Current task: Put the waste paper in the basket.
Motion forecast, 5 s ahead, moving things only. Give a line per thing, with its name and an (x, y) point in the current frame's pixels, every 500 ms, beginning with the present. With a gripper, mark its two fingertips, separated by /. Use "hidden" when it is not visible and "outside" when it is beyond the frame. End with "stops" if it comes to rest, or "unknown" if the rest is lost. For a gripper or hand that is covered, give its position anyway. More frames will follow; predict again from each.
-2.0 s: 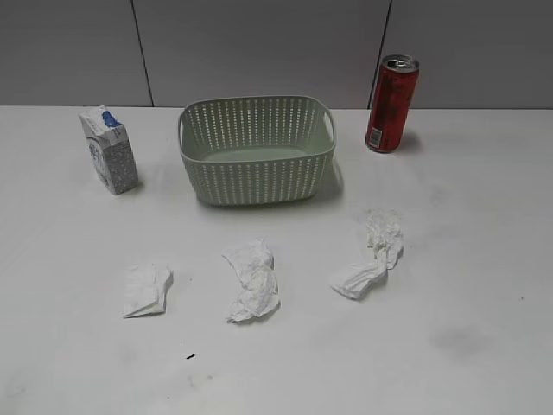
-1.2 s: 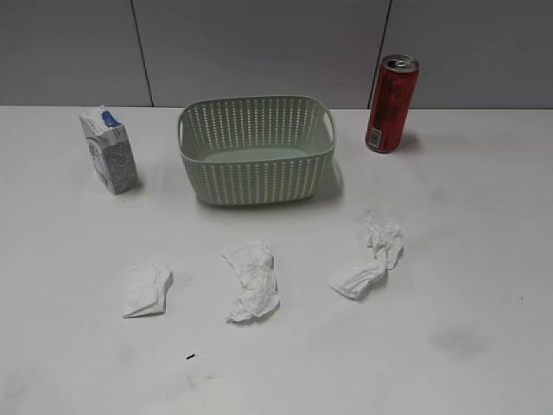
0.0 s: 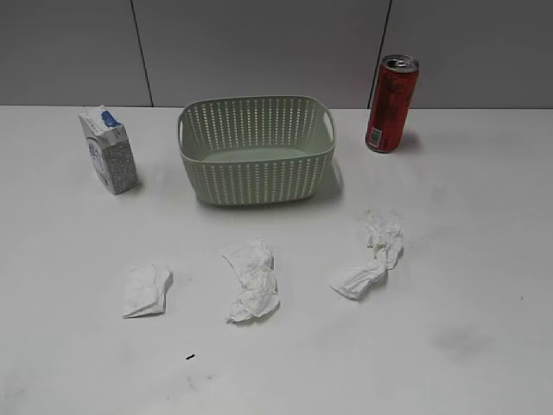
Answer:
folded white tissue: (146, 290) (146, 290) (146, 290) (146, 290) (146, 291) (145, 291) (166, 228) (201, 129) (235, 30) (254, 148) (263, 162)
robot's left gripper: outside outside outside/(8, 248) (123, 209)/(153, 240) (135, 261)/(158, 295) (144, 268)/(166, 297) (153, 285)/(153, 286) (187, 125)/(187, 126) (247, 18)/(248, 18) (248, 97)/(269, 109) (234, 97)/(270, 117)

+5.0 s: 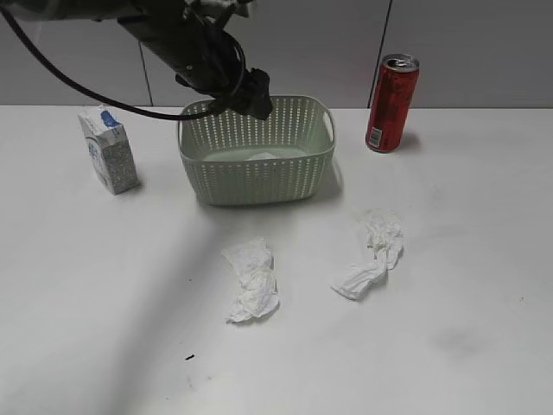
twisted white tissue: (373, 257) (373, 257) (373, 257) (373, 257) (373, 257) (373, 257) (373, 257) (373, 257) (373, 257) (372, 259) (373, 217)
robot's left gripper: (234, 97)/(270, 117) (111, 75)/(152, 91) outside/(16, 96) outside outside outside outside stops
robot's right gripper: outside outside outside outside outside (519, 240)/outside (467, 219)/(516, 208) (380, 241)/(420, 221) (355, 272)/(398, 264) (364, 275)/(387, 271) (378, 256)/(378, 255)

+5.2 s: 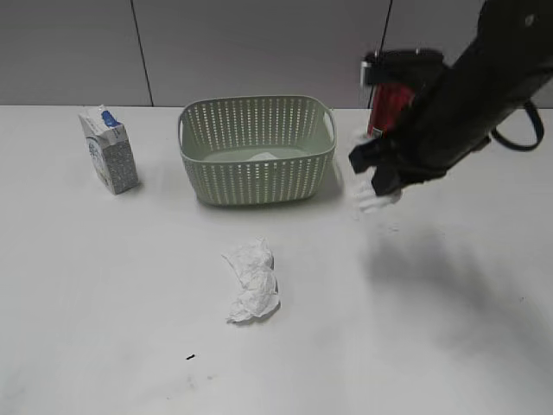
twisted white tissue: (374, 179) (309, 25) (285, 78) (260, 130) (251, 149) stops
robot's left gripper: outside outside outside outside outside outside (18, 122)/(61, 161) (196, 202)/(220, 241) (230, 245)/(256, 277) (243, 266)/(269, 298) (258, 273)/(278, 299)
robot's right gripper: (379, 194)/(379, 194) (310, 16)/(310, 16) (258, 99)/(272, 94) (244, 118)/(284, 104) (285, 142)/(321, 127) (400, 96)/(439, 87) (517, 119)/outside outside outside outside outside

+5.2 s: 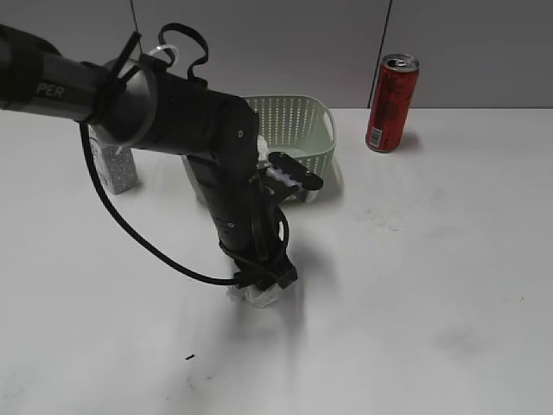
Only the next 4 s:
crumpled white tissue: (257, 282) (260, 157) (261, 85) (272, 124) (280, 152) stops
robot's left gripper: (264, 281)/(271, 290) (270, 176)/(271, 178) (263, 49)/(264, 51) (250, 106)/(281, 134) (189, 81)/(227, 104) outside/(32, 98) outside outside outside

